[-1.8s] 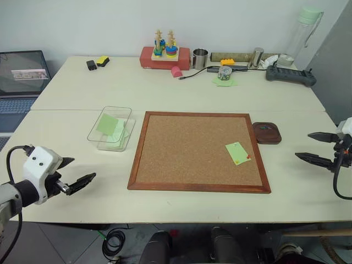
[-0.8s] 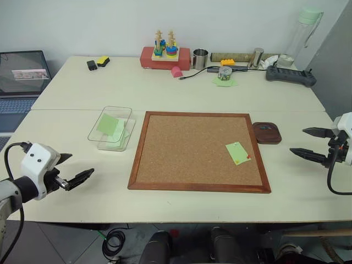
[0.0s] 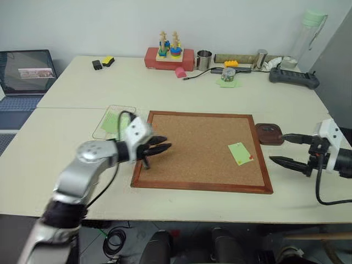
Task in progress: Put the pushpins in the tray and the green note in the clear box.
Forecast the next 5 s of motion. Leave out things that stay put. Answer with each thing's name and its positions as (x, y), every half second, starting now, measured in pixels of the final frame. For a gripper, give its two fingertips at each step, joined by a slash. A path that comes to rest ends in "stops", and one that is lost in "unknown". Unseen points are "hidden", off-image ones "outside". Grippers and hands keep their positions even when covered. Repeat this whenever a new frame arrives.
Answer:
white pushpin: (239, 144) (239, 144) (238, 144) (238, 143) (238, 140) (238, 138) (254, 131) (262, 130) stops
left gripper: (172, 145)/(167, 139) (196, 148)/(195, 147) (195, 151)/(194, 149) stops
right gripper: (269, 157)/(279, 137) (241, 149)/(252, 131) (235, 147)/(244, 134) (234, 145)/(240, 136) (235, 142)/(239, 137) (236, 139)/(238, 137) (253, 132)/(255, 131) (261, 131)/(264, 128) (257, 146)/(261, 139) (247, 159)/(252, 148) (243, 158)/(246, 153)

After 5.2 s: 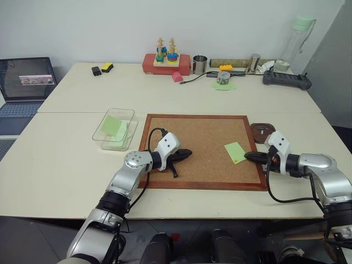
green paper note: (236, 152) (236, 153) (236, 153) (236, 153) (236, 153) (236, 153) (236, 153) (238, 144) (233, 145) (227, 147) (215, 144)
red pushpin: (246, 156) (250, 147) (262, 130) (263, 134) (267, 137) hidden hidden hidden hidden hidden hidden
yellow pushpin: (235, 161) (237, 161) (237, 162) (237, 162) (237, 162) (237, 162) (236, 161) (239, 151) (231, 144) (223, 137) (217, 131)
left gripper: (193, 152)/(191, 151) (193, 152)/(192, 151) (194, 153)/(193, 151) (194, 153)/(193, 151) (194, 153)/(193, 151) (194, 153)/(193, 151) (194, 153)/(193, 151) (194, 153)/(193, 151) (203, 146)/(200, 145) (212, 139)/(208, 139) (209, 142)/(199, 139)
right gripper: (244, 156)/(246, 155) (248, 147)/(250, 146) (260, 130)/(262, 128) (261, 134)/(264, 130) (244, 152)/(254, 138) (232, 165)/(239, 152) (234, 161)/(235, 159) (237, 151)/(238, 150) (229, 145)/(230, 143) (221, 138)/(222, 136) (216, 132)/(216, 129)

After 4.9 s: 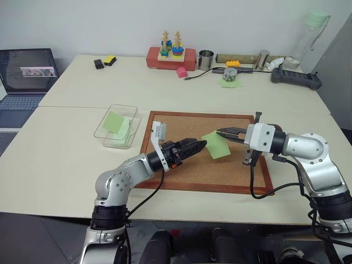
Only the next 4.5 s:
green paper note: (216, 145) (212, 140) (212, 141) (208, 141) (206, 141) (205, 143) (169, 119) (145, 118) (126, 123) (113, 124)
yellow pushpin: (218, 132) (215, 127) (215, 128) (237, 119) (260, 124) (265, 131) stops
left gripper: (207, 142)/(197, 140) (219, 142)/(207, 137) (216, 141)/(213, 140) (212, 141)/(210, 141) (210, 141)/(208, 140) (209, 142)/(207, 142) (173, 119)/(172, 119) (148, 117)/(141, 114) (128, 122)/(113, 115) (110, 145)/(92, 131)
right gripper: (216, 133)/(217, 130) (213, 128)/(214, 125) (212, 128)/(213, 125) (235, 120)/(236, 117) (258, 125)/(260, 123) (263, 132)/(266, 129) (240, 128)/(248, 113) (234, 130)/(242, 112) (233, 134)/(240, 116) (246, 144)/(252, 125)

